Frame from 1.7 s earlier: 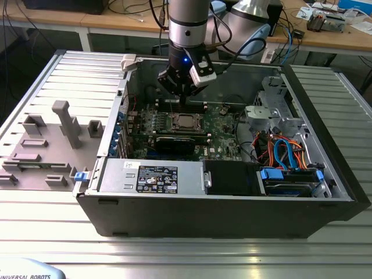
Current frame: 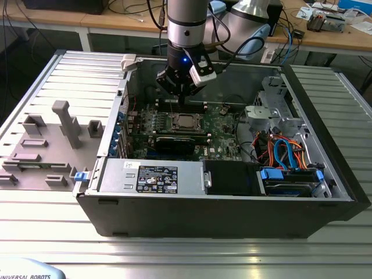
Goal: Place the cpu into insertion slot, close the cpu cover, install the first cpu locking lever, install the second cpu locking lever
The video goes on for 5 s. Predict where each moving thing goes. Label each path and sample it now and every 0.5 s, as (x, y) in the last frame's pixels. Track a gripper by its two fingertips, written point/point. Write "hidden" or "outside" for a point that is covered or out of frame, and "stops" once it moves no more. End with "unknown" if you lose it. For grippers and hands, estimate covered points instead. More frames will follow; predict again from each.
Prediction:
gripper: (181, 106)/(181, 106) (181, 106)/(181, 106) (180, 106)/(180, 106) (180, 106)/(180, 106) (179, 106)/(179, 106) (179, 106)/(178, 106) (179, 106)/(178, 106) (178, 106)/(178, 106) (174, 106)/(174, 106) (170, 106)/(170, 106) (166, 105)/(166, 105)

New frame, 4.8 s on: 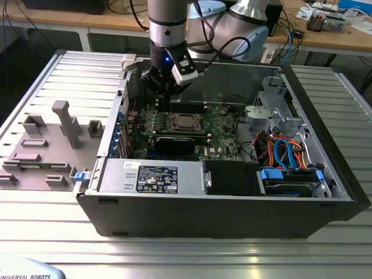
metal CPU locking lever: (171, 108) (171, 108) (172, 108) (172, 108) (173, 107) (173, 107) (180, 108) (184, 109) stops
gripper: (168, 105)/(168, 105) (164, 104)/(164, 104) (163, 102)/(163, 102) (163, 100)/(163, 100) (167, 100)/(166, 100) (171, 100)/(171, 100) (173, 100)/(173, 100) (173, 100)/(173, 100) (174, 100)/(174, 100) (176, 101)/(175, 101) (179, 105)/(179, 105)

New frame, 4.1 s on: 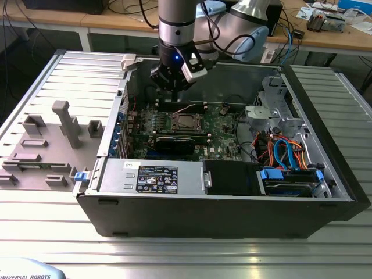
gripper: (174, 100)/(174, 100) (177, 102)/(176, 102) (180, 105)/(179, 105) (182, 106)/(182, 106) (190, 109)/(190, 109) (191, 110)/(191, 110) stops

